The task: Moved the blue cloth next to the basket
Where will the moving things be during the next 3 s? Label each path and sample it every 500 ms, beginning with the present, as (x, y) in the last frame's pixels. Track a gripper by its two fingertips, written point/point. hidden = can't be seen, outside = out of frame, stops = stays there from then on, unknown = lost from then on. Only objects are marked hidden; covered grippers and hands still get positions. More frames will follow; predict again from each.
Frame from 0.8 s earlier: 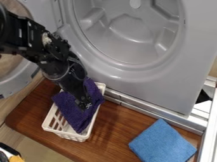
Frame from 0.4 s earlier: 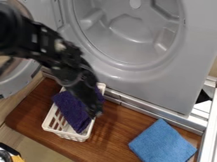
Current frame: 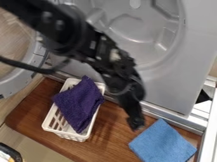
blue cloth: (162, 147) (162, 147) (162, 146) (161, 146) (136, 141) (106, 136) (97, 134)
white plastic basket: (74, 110) (74, 110) (74, 110) (74, 110) (74, 110) (63, 108) (57, 105)
purple cloth: (79, 103) (79, 103) (79, 103) (79, 103) (79, 103) (68, 102) (62, 100)
black robot gripper: (133, 130)/(122, 109) (154, 150)/(143, 129) (164, 161)/(154, 142) (157, 161)/(147, 144) (131, 159)/(120, 139) (102, 153)/(90, 134) (97, 148)/(84, 130)

